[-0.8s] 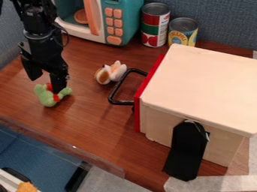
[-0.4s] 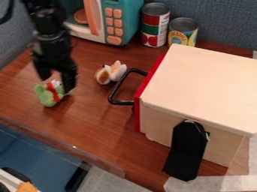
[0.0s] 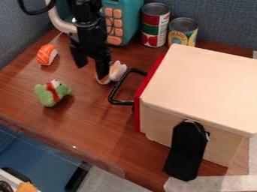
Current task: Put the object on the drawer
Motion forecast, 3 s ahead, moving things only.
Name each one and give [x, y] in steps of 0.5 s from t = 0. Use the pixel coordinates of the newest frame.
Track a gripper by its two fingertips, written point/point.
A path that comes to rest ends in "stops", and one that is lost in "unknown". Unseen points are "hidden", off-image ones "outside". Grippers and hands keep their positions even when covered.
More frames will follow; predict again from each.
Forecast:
brown and white plush dog: [111, 73] [108, 71] [104, 71] [121, 39] [177, 44] [180, 60] [182, 69]
robot gripper: [82, 66]/[102, 77] [89, 69]/[108, 79] [92, 72]/[109, 82] [107, 41]/[126, 50] [161, 45]/[180, 57] [163, 53]/[188, 69] [164, 57]/[192, 76]

